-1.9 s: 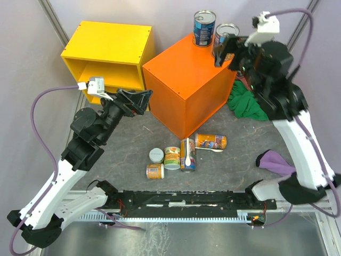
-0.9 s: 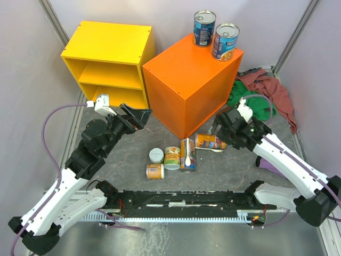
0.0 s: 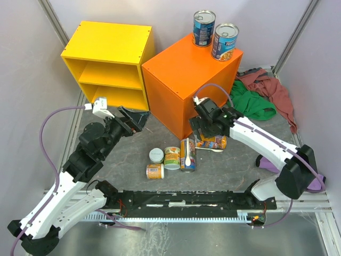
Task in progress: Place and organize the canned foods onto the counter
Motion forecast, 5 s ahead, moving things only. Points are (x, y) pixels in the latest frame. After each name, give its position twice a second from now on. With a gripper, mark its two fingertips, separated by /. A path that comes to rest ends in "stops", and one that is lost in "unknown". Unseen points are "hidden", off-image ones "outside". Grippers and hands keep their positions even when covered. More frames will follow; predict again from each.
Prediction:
tall blue-based can with white lid and spoon: (210, 142) (210, 142) (210, 142) (213, 140) (215, 139) (222, 138) (224, 138) stops
robot's left gripper: (136, 116)/(149, 112) (137, 118)/(150, 113) (141, 119)/(154, 114) (143, 120)/(157, 116) (145, 122)/(158, 117) (146, 123)/(159, 119) (146, 124)/(158, 120) (146, 124)/(158, 121) (146, 124)/(158, 122) stops
robot's right gripper: (198, 138)/(215, 131) (199, 144)/(214, 134) (201, 142)/(218, 136) (195, 141)/(213, 138) (201, 136)/(218, 135) (213, 137)/(231, 136) (212, 130)/(231, 137) (213, 130)/(225, 145) (212, 130)/(221, 145) stops

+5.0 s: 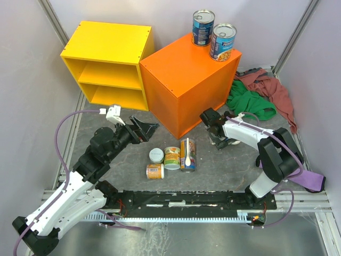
tall blue-based can with white lid and spoon: (225, 137) (224, 136) (223, 140) (221, 148) (215, 151) (208, 150) (206, 149) (205, 147) stops
robot's left gripper: (146, 126)/(158, 124) (144, 125)/(156, 124) (145, 122)/(157, 121) (147, 121)/(158, 121) (145, 120)/(155, 121) (144, 120)/(154, 120) (145, 122)/(156, 122) (145, 122)/(156, 122) (146, 122)/(156, 125) (160, 129)/(175, 137) (181, 148)/(194, 163)
robot's right gripper: (212, 131)/(220, 145) (213, 135)/(223, 145) (214, 141)/(228, 148) (213, 152)/(228, 156) (204, 156)/(219, 161) (196, 155)/(210, 160) (197, 152)/(211, 157) (195, 147)/(213, 153) (206, 137)/(225, 142) (228, 128)/(248, 133) (239, 122)/(260, 130)

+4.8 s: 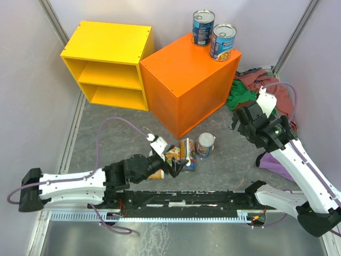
tall blue-based can with white lid and spoon: (205, 146) (206, 145) (206, 145) (207, 145) (208, 145) (210, 147) (211, 149) (214, 147) (215, 119) (206, 81) (186, 50)
robot's left gripper: (174, 146)/(188, 159) (190, 149)/(203, 164) (199, 141)/(214, 154) (199, 133)/(215, 143) (201, 132)/(216, 143) (208, 133)/(219, 142) (211, 137)/(221, 148) (214, 137)/(224, 149) (214, 103)/(229, 116) (201, 55)/(222, 65) (177, 27)/(197, 31)
robot's right gripper: (236, 123)/(257, 130) (241, 120)/(261, 130) (241, 120)/(261, 130) (240, 120)/(261, 129) (238, 119)/(259, 128) (239, 120)/(259, 129) (242, 124)/(262, 133) (243, 124)/(263, 134) (240, 125)/(260, 134) (239, 124)/(258, 133) (231, 120)/(250, 128)

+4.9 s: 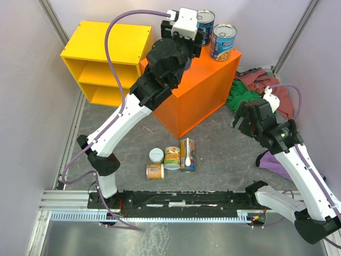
tall blue-based can with white lid and spoon: (186, 51) (183, 45) (182, 40) (186, 38) stops
robot's left gripper: (179, 28)/(199, 32) (179, 25)/(197, 28) (174, 19)/(191, 22) (180, 18)/(197, 21) (177, 12)/(199, 16) (178, 10)/(201, 13) (179, 61)/(203, 69) (166, 119)/(187, 126) (179, 135)/(198, 142) (186, 130)/(204, 133) (185, 137)/(203, 139)
robot's right gripper: (233, 121)/(251, 129) (228, 123)/(246, 131) (227, 124)/(244, 132) (225, 125)/(243, 131) (224, 125)/(242, 131) (224, 125)/(242, 131) (222, 129)/(240, 135) (214, 138)/(231, 143) (217, 143)/(233, 150) (218, 145)/(234, 152) (215, 147)/(231, 154)

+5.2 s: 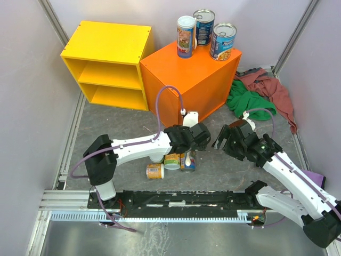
tall orange can with white lid and spoon: (188, 155) (188, 155) (188, 155) (187, 155) (187, 160) (193, 160) (193, 157) (200, 140) (204, 99) (200, 64) (199, 57)
small can with pale lid: (156, 156) (156, 156) (154, 156) (149, 158) hidden (148, 158) (148, 158) (148, 158) hidden (148, 158) (148, 158)
robot's left gripper: (182, 142)/(200, 143) (176, 144)/(194, 143) (180, 147)/(197, 145) (180, 151)/(195, 150) (184, 153)/(197, 153) (188, 155)/(201, 158) (188, 155)/(202, 161) (195, 131)/(210, 139) (196, 81)/(215, 88) (189, 54)/(207, 58) (189, 51)/(206, 54)
robot's right gripper: (213, 146)/(229, 153) (212, 147)/(227, 154) (212, 147)/(228, 154) (213, 148)/(228, 155) (216, 151)/(231, 158) (222, 150)/(238, 158) (227, 149)/(243, 158) (229, 149)/(245, 157) (223, 142)/(239, 150) (215, 137)/(231, 144) (211, 136)/(227, 142)

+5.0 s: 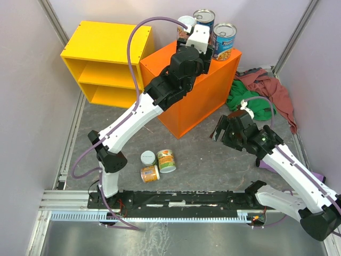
tall orange can with white lid and spoon: (199, 57) (201, 55) (202, 55) (201, 53) (202, 50) stops
robot's left gripper: (189, 51)/(206, 55) (192, 49)/(210, 53) (189, 42)/(211, 45) (192, 41)/(211, 43) (195, 37)/(213, 40) (196, 41)/(218, 44) (187, 36)/(211, 40) (165, 93)/(188, 97) (142, 124)/(163, 123) (132, 146)/(152, 143) (133, 158)/(152, 154)
robot's right gripper: (211, 136)/(227, 142) (209, 136)/(225, 142) (208, 137)/(224, 142) (209, 136)/(225, 142) (211, 137)/(227, 142) (212, 137)/(229, 143) (215, 138)/(232, 144) (206, 146)/(223, 148) (186, 155)/(204, 154) (176, 161)/(193, 158) (186, 164)/(202, 164)

